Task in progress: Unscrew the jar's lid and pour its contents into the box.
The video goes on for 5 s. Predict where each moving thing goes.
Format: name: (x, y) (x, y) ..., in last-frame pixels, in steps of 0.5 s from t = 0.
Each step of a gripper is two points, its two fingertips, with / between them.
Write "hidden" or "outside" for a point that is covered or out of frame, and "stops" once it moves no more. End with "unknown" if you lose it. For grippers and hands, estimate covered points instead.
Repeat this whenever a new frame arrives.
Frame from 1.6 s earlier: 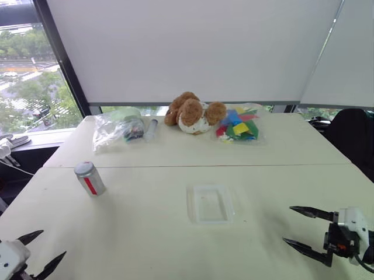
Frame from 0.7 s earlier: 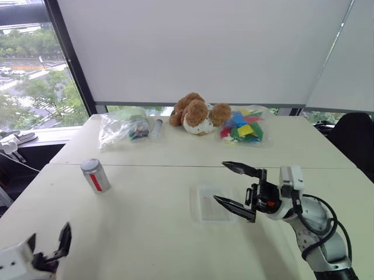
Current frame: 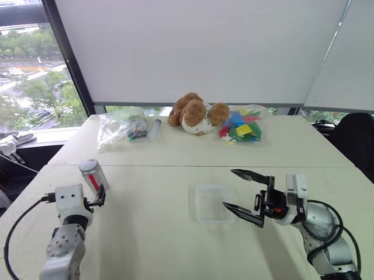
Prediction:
silver jar with red stripe: (94, 177) (94, 177) (94, 177) (92, 177) (92, 175) (117, 174) (163, 178) (174, 186) (181, 195) (188, 206) (185, 200)
round silver lid with red mark: (89, 166) (89, 166) (89, 166) (87, 166) (87, 164) (114, 161) (160, 161) (173, 170) (180, 179) (188, 190) (185, 184)
left gripper: (72, 187)/(102, 183) (77, 177)/(107, 174) (80, 169)/(109, 168) (78, 173)/(103, 172) (80, 175)/(103, 174) (109, 172)/(127, 176) (163, 172)/(172, 187) (174, 178)/(183, 195) (180, 185)/(189, 207) (187, 192)/(196, 221) (184, 189)/(193, 214)
right gripper: (230, 170)/(223, 202) (231, 169)/(222, 201) (232, 168)/(221, 198) (233, 166)/(221, 195) (233, 169)/(221, 198) (216, 167)/(206, 196) (178, 153)/(170, 183) (164, 153)/(154, 181) (164, 162)/(167, 194) (163, 172)/(182, 212) (168, 158)/(179, 195)

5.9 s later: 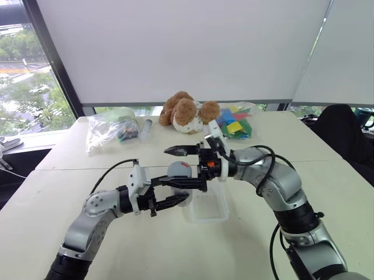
silver jar with red stripe: (181, 185) (181, 185) (179, 186) (180, 186) (180, 186) (181, 187) (181, 188) (181, 189) (181, 190) (170, 189) (165, 184)
round silver lid with red mark: (179, 171) (180, 171) (178, 171) (179, 172) (180, 172) (180, 172) (180, 173) (180, 174) (180, 174) (242, 165) (284, 194)
left gripper: (179, 177)/(189, 195) (179, 177)/(189, 195) (178, 178)/(188, 195) (178, 178)/(188, 197) (178, 179)/(188, 197) (179, 179)/(189, 198) (179, 181)/(189, 198) (179, 182)/(189, 199) (180, 183)/(190, 200) (169, 183)/(178, 200) (164, 178)/(174, 194)
right gripper: (164, 151)/(158, 180) (165, 152)/(161, 180) (181, 155)/(179, 183) (192, 156)/(195, 184) (168, 153)/(165, 180) (168, 156)/(164, 182) (176, 157)/(173, 184) (170, 159)/(170, 189) (168, 164)/(169, 185) (236, 155)/(230, 166) (283, 184)/(271, 192)

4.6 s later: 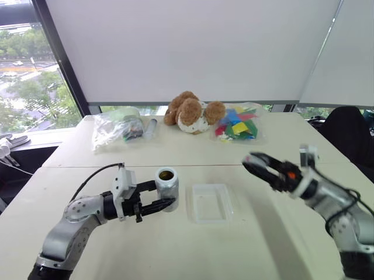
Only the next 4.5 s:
silver jar with red stripe: (168, 189) (165, 183) (167, 177) (182, 171) (183, 165) (183, 158) (171, 156) (100, 178) (71, 190) (73, 191)
round silver lid with red mark: (255, 163) (284, 196) (286, 203) (291, 205) (291, 205) (290, 204) (288, 204) hidden hidden (289, 206)
left gripper: (167, 183)/(176, 199) (164, 178)/(174, 193) (167, 172)/(176, 186) (185, 161)/(188, 178) (184, 155)/(187, 171) (184, 150)/(187, 165) (169, 149)/(176, 162) (91, 176)/(110, 178) (62, 190)/(84, 188) (60, 198)/(85, 198)
right gripper: (250, 153)/(242, 162) (286, 182)/(272, 191) (290, 176)/(272, 191) (268, 183)/(255, 205) (268, 181)/(253, 202) (267, 180)/(251, 199) (263, 177)/(247, 198) (245, 173)/(234, 204) (238, 174)/(229, 208) (255, 184)/(245, 215)

